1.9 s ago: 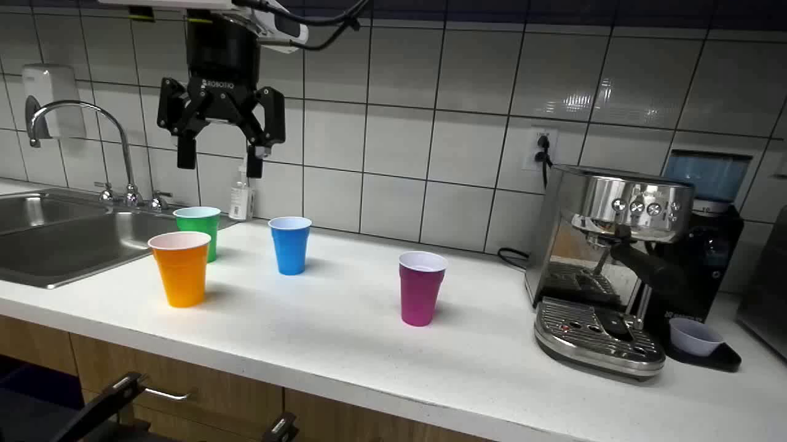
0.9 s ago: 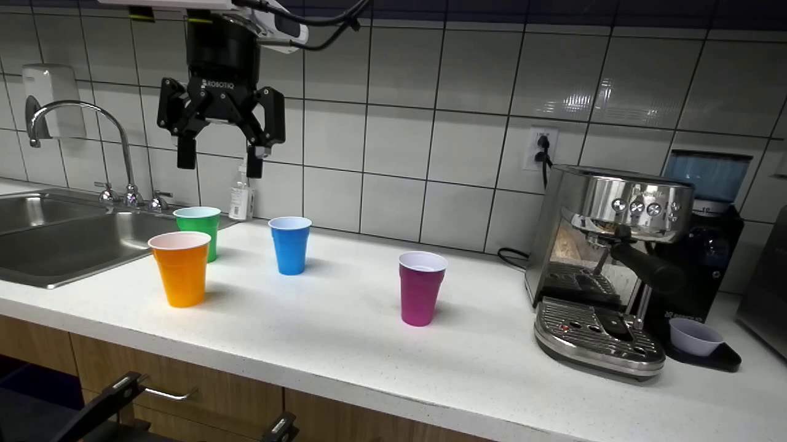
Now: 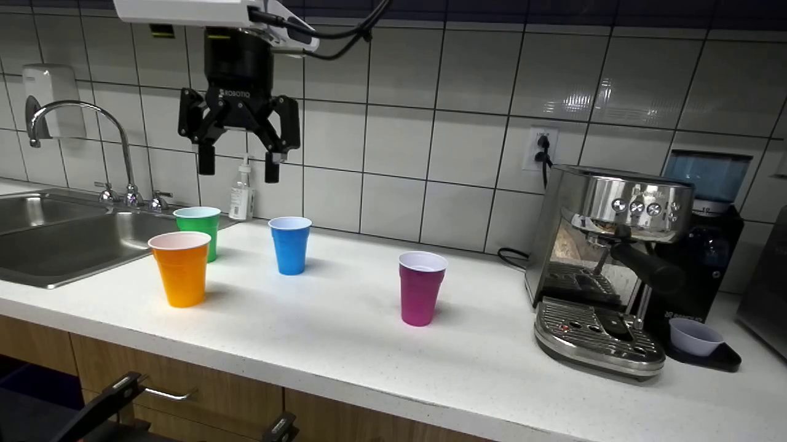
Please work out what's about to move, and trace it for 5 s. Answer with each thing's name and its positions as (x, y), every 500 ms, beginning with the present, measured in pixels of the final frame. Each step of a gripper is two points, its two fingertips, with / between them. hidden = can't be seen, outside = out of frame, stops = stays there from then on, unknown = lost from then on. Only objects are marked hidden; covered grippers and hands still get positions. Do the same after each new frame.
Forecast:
gripper: (272, 182)/(210, 175) (295, 204)/(238, 197) (296, 213)/(242, 207) (272, 214)/(218, 208) (255, 215)/(202, 208) (246, 226)/(195, 220) (235, 241)/(187, 234) (233, 252)/(185, 245) (232, 255)/(186, 248) (222, 255)/(200, 252) (213, 252)/(210, 252)

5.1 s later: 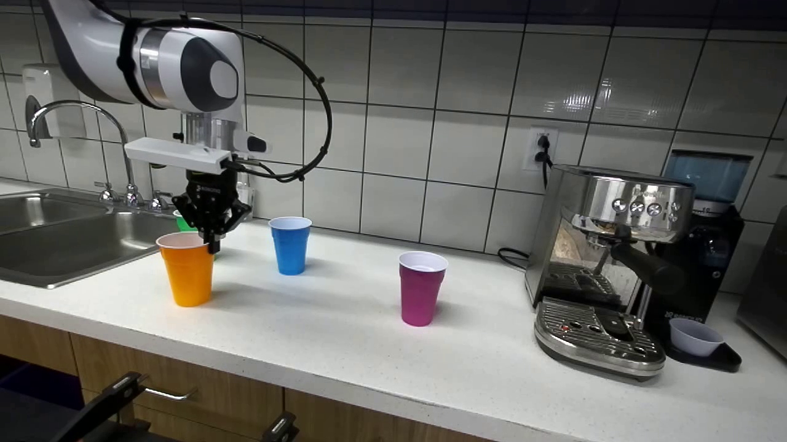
orange plastic cup: (188, 268) (194, 257) (197, 219) (219, 194) (240, 183) (259, 180) (271, 186) (279, 193) (282, 202) (285, 211) (286, 216)
gripper: (213, 252)/(210, 252) (213, 238)/(210, 238) (217, 201)/(214, 200) (237, 175)/(235, 175) (256, 168)/(254, 167) (276, 168)/(274, 167) (289, 172)/(286, 171) (294, 180)/(292, 179) (295, 190)/(293, 190) (298, 199)/(296, 198) (301, 203)/(299, 202)

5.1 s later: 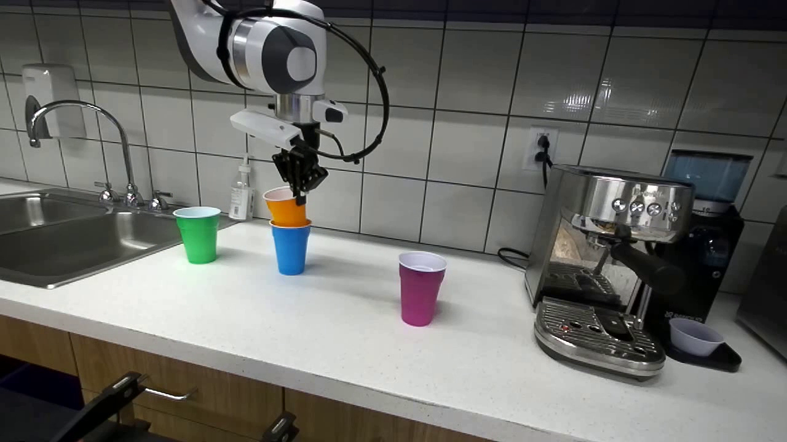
orange plastic cup: (287, 217) (288, 223) (289, 235) (289, 242) stops
gripper: (300, 205)/(299, 204) (300, 211)/(298, 210) (304, 214)/(293, 209) (312, 213)/(284, 201) (312, 212)/(282, 199) (313, 213)/(282, 200) (317, 215)/(286, 201) (317, 223)/(287, 210) (320, 231)/(291, 218) (321, 236)/(292, 223) (318, 236)/(295, 226)

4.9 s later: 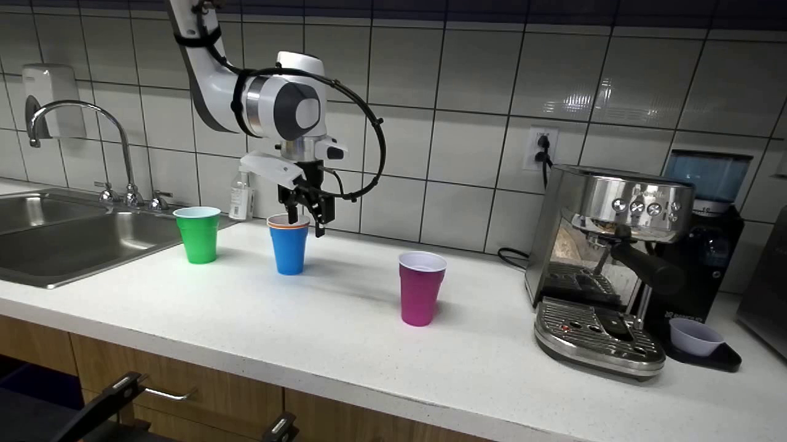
orange plastic cup: (289, 242) (289, 242) (292, 240) (293, 238) (290, 223) (284, 206) (274, 192) (260, 183) (246, 176) (231, 172) (216, 167)
blue plastic cup: (289, 246) (289, 245) (292, 244) (293, 242) (290, 226) (284, 210) (274, 196) (260, 186) (246, 180) (231, 176) (217, 172)
gripper: (320, 236)/(293, 224) (312, 236)/(301, 231) (307, 234)/(306, 234) (308, 233)/(306, 232) (306, 218)/(305, 217) (302, 202)/(300, 201) (290, 185)/(289, 184) (277, 179)/(276, 178) (267, 169)/(265, 168) (250, 165)/(248, 164) (237, 164)/(235, 163)

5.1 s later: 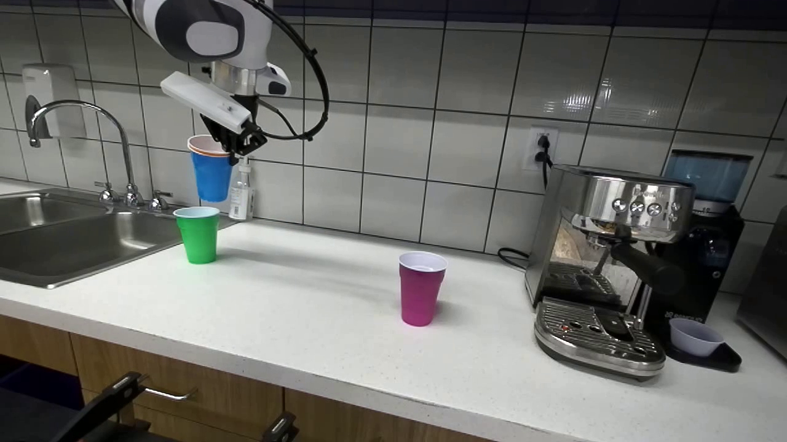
orange plastic cup: (211, 166) (204, 166) (197, 167) (191, 168) (189, 176) (192, 180) (195, 185) (196, 191) (197, 197) (195, 202) (194, 207)
blue plastic cup: (213, 171) (205, 171) (198, 172) (192, 172) (191, 180) (193, 185) (195, 190) (197, 196) (198, 202) (197, 207) (196, 212)
gripper: (234, 164)/(232, 163) (224, 165)/(222, 164) (220, 165)/(218, 163) (215, 165)/(212, 164) (213, 174)/(211, 173) (215, 178)/(212, 177) (218, 183)/(216, 182) (220, 188)/(218, 188) (219, 192)/(217, 191) (216, 196)/(213, 196) (216, 199)/(213, 199)

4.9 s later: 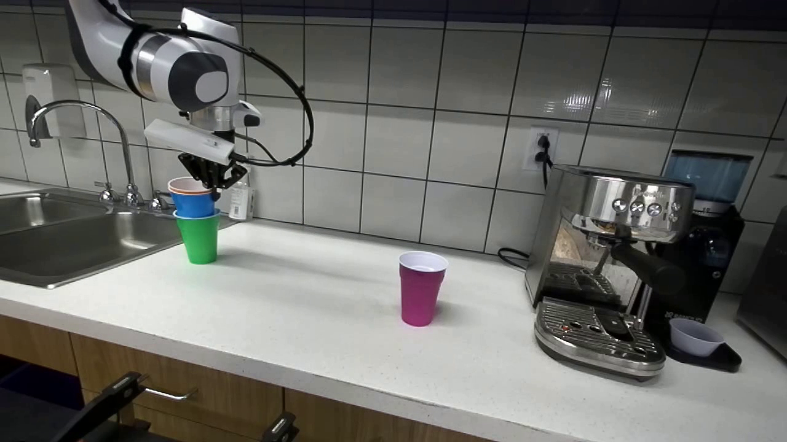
orange plastic cup: (194, 206) (195, 211) (195, 220) (196, 227) stops
blue plastic cup: (195, 211) (197, 215) (197, 224) (197, 231) stops
gripper: (216, 199)/(213, 198) (218, 202)/(215, 202) (225, 204)/(211, 201) (236, 203)/(199, 194) stops

